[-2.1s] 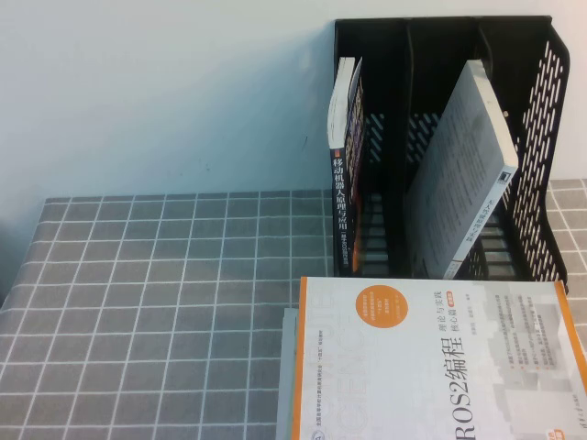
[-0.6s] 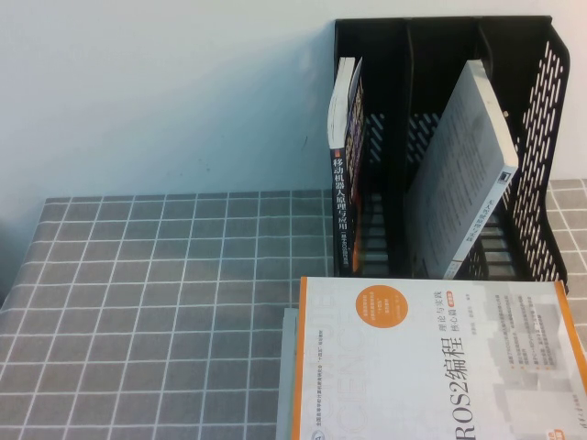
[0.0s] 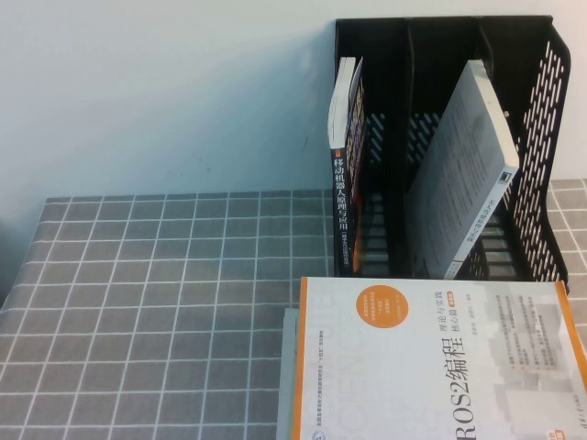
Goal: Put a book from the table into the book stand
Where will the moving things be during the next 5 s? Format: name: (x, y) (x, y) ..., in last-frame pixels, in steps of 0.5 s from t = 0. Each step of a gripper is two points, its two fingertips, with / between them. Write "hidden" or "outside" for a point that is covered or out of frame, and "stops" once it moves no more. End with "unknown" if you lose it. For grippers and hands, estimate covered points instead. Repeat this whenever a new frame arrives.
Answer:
white and orange ROS2 book: (444, 368) (444, 368) (444, 368) (415, 368) (386, 368) (374, 368) (374, 368) (374, 368) (348, 299) (321, 229) (369, 194)
robot's left gripper: outside (1, 337)/(1, 337) (176, 359)/(176, 359) (199, 313)/(199, 313) (212, 307)/(229, 285) (225, 360)/(253, 323) (238, 372)/(257, 328) (261, 364)/(266, 354) (261, 348)/(264, 342) (242, 187)/(246, 180) outside
robot's right gripper: outside outside outside (546, 334)/(546, 334) (507, 332)/(507, 332) (507, 335)/(507, 335) (507, 335)/(507, 335) (507, 335)/(507, 335) (530, 308)/(530, 308) outside outside

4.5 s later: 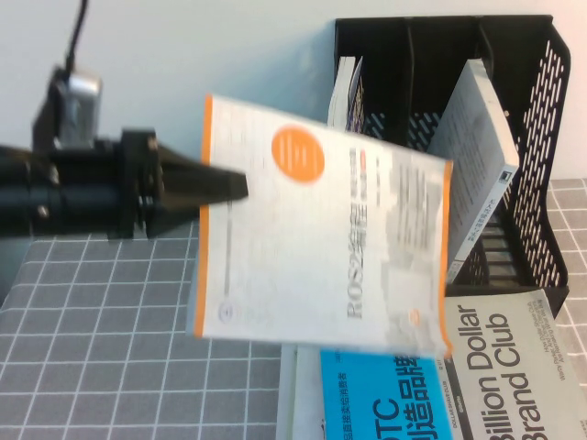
white and orange ROS2 book: (321, 229) (369, 194) (418, 159) (466, 124) (489, 117) (486, 136) (484, 189) (484, 192) (484, 192) (477, 151) (488, 151)
thin pale grey book: (460, 170) (449, 171) (438, 172) (427, 172) (423, 170) stops
robot's left gripper: (242, 187)/(246, 180) outside outside (429, 27)/(441, 22) (463, 20)/(476, 16) (463, 62)/(475, 58) (458, 50)/(509, 28) outside outside outside outside
robot's right gripper: outside outside outside outside outside outside outside outside (472, 347)/(472, 347) (463, 237)/(463, 237) (512, 156)/(512, 156)

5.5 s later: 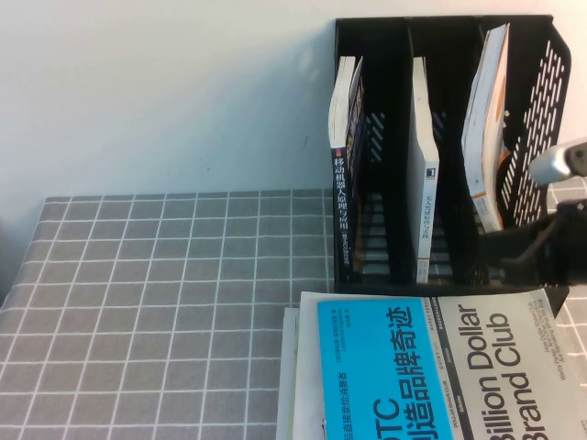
white and orange ROS2 book: (488, 151) (502, 141) (515, 142) (528, 146) stops
robot's left gripper: outside outside outside (146, 108)/(147, 108) (128, 215)/(128, 215) (127, 291)/(127, 291) (127, 292)/(127, 292) (127, 293)/(127, 293) outside outside outside
robot's right gripper: (477, 248)/(477, 248) (462, 176)/(462, 176) (454, 144)/(454, 144) (540, 360)/(540, 360) outside outside outside outside stops

